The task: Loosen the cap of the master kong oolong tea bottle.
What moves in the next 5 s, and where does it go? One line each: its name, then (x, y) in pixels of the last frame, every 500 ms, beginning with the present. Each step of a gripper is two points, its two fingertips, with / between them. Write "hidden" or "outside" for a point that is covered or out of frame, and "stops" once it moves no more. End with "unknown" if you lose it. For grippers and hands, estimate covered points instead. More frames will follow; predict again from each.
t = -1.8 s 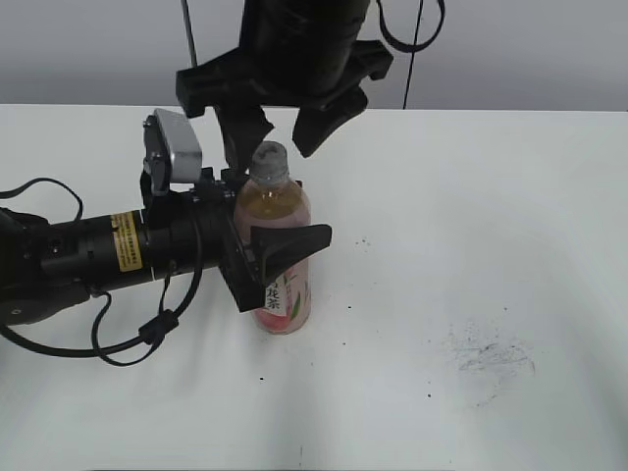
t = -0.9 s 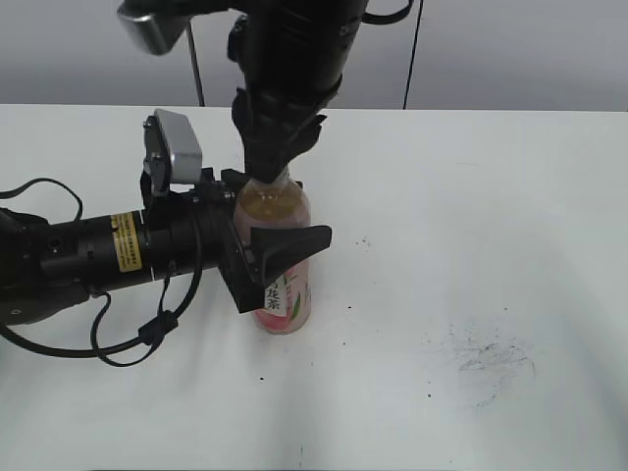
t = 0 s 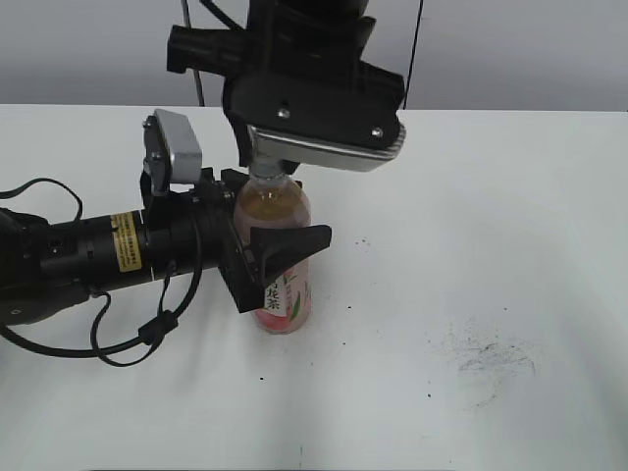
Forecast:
white bottle cap: (268, 160) (267, 159) (265, 160) (280, 136) (362, 148) (422, 220) (438, 305) (442, 312) stops
robot's right gripper: (280, 160)/(245, 156) (274, 155)/(242, 160) (273, 152)/(241, 157) (280, 128)/(247, 130) (392, 144)/(368, 127) (426, 253)/(431, 236) (440, 333)/(453, 318) (434, 318)/(451, 299) (425, 324)/(456, 294) stops

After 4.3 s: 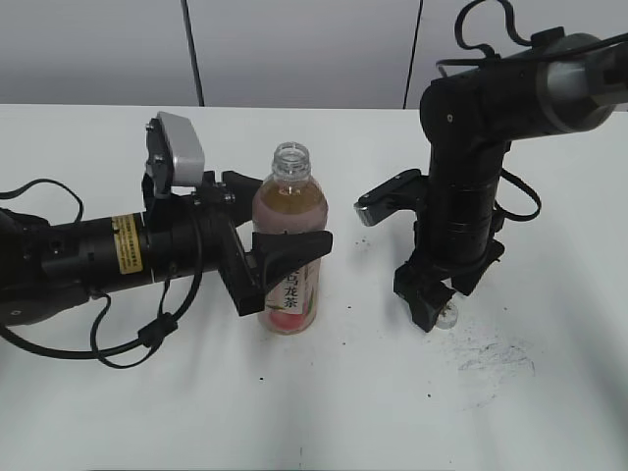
robot's left gripper: (309, 206)/(327, 239) (306, 203)/(328, 240) (298, 189)/(324, 226) (293, 149)/(322, 187) (284, 102)/(317, 142) (246, 23)/(288, 67) outside/(146, 27) outside outside stops
robot's right gripper: (425, 324)/(456, 295) (425, 324)/(456, 295) (425, 324)/(456, 295) (425, 324)/(456, 295) (425, 324)/(456, 295) (427, 326)/(459, 298) (430, 281)/(470, 254) (468, 257)/(514, 229) (551, 245)/(608, 212) outside outside

